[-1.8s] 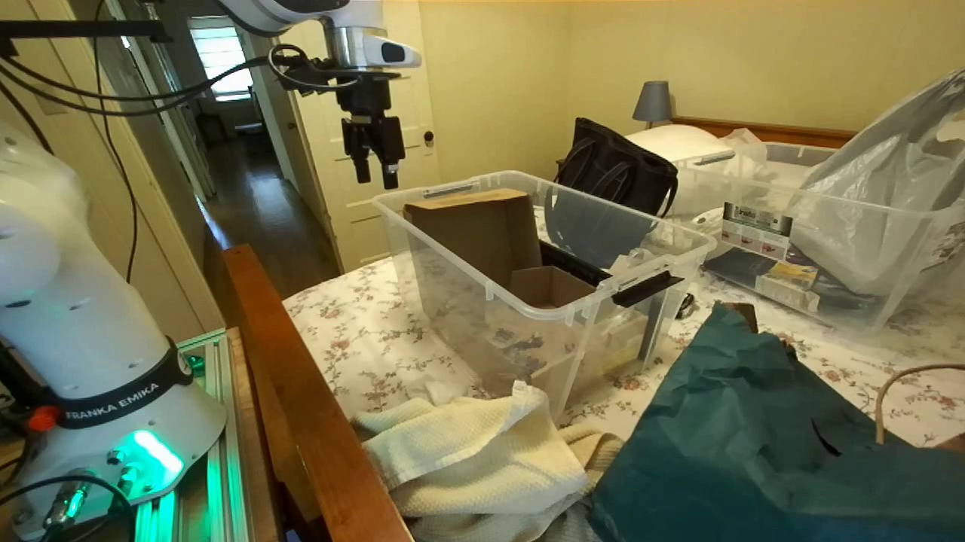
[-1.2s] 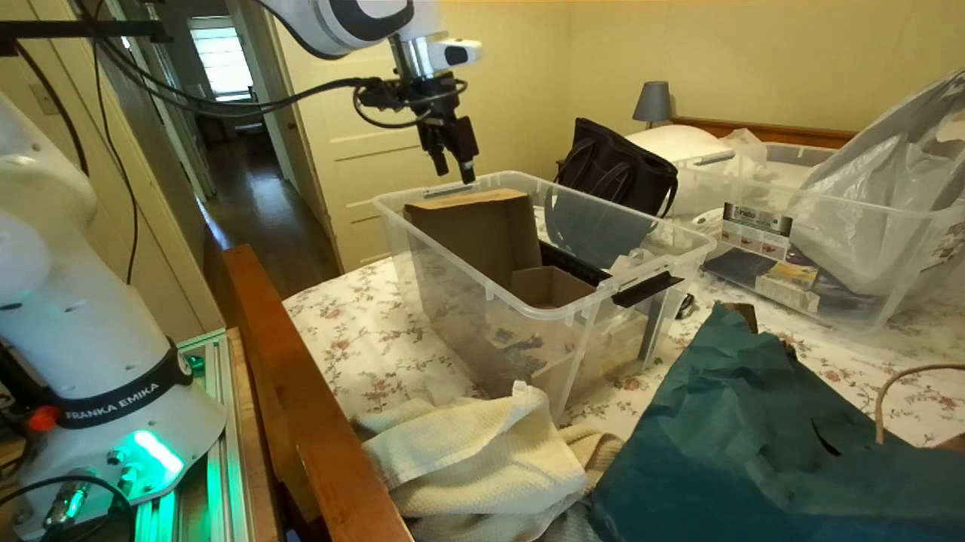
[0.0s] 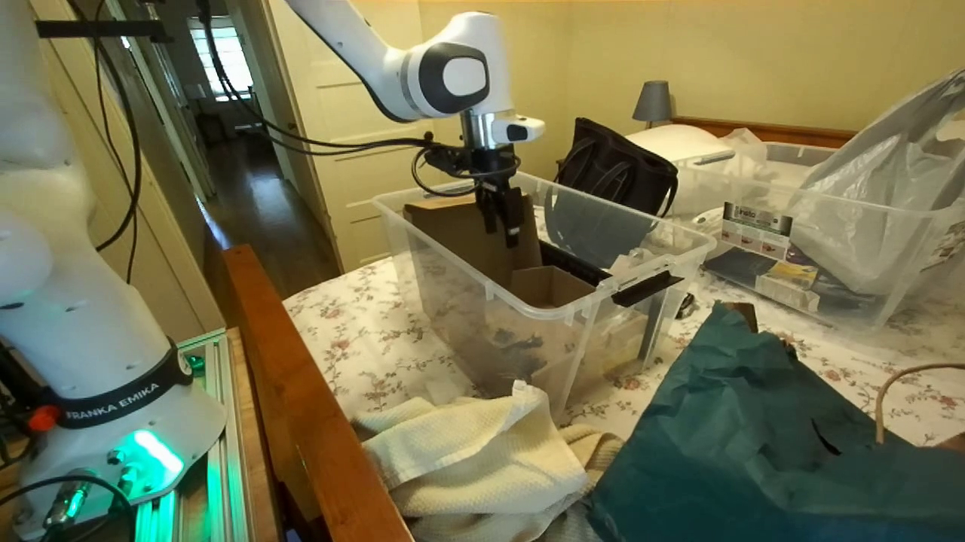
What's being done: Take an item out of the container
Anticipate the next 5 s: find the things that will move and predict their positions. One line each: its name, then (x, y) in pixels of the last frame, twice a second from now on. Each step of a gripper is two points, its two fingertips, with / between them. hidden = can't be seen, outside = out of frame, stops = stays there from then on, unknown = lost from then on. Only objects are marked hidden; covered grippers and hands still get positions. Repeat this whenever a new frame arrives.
gripper: (513, 247)/(494, 234) (538, 279)/(518, 265) (561, 309)/(541, 294) (570, 329)/(550, 313) (569, 331)/(549, 312) (575, 342)/(555, 322) (587, 358)/(568, 336) (586, 356)/(575, 342) (587, 351)/(577, 339) (588, 348)/(578, 336) (591, 338)/(581, 325)

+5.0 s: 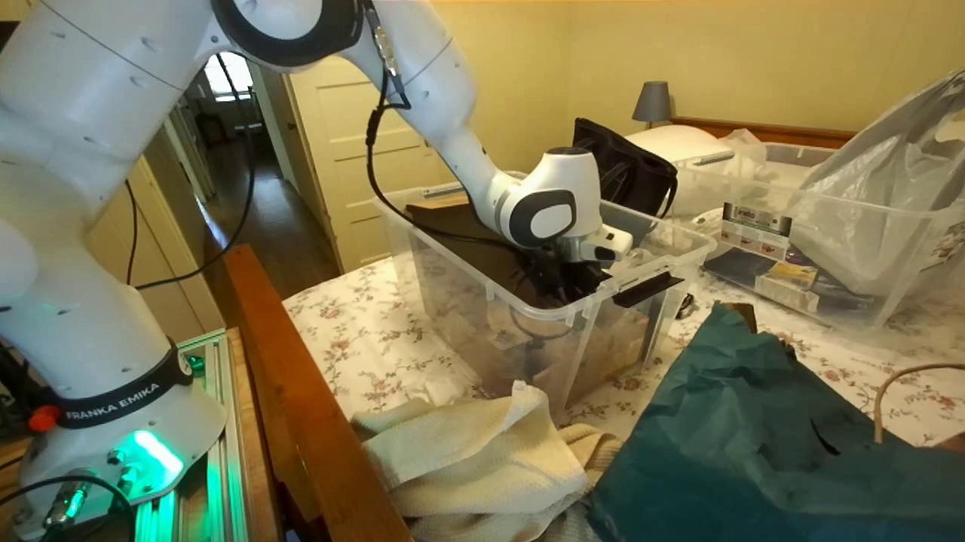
gripper: (591, 338)/(581, 325) (590, 315)/(579, 302) (589, 316)/(580, 303) (609, 282)/(601, 266) (630, 247)/(621, 233) (636, 238)/(626, 225) (642, 221)/(631, 208) (641, 197)/(628, 185) (641, 200)/(629, 188) (642, 199)/(630, 187) (647, 178)/(631, 170)

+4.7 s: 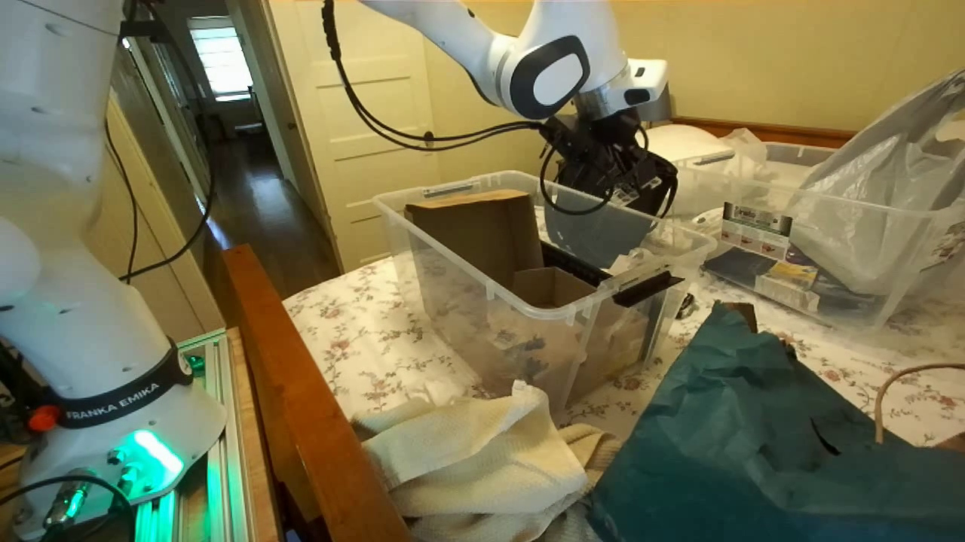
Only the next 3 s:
gripper: (646, 193)/(632, 182) (642, 176)/(624, 169) (639, 182)/(620, 176) (644, 187)/(625, 182) (653, 189)/(622, 181) (666, 182)/(628, 173) (679, 170)/(639, 161)

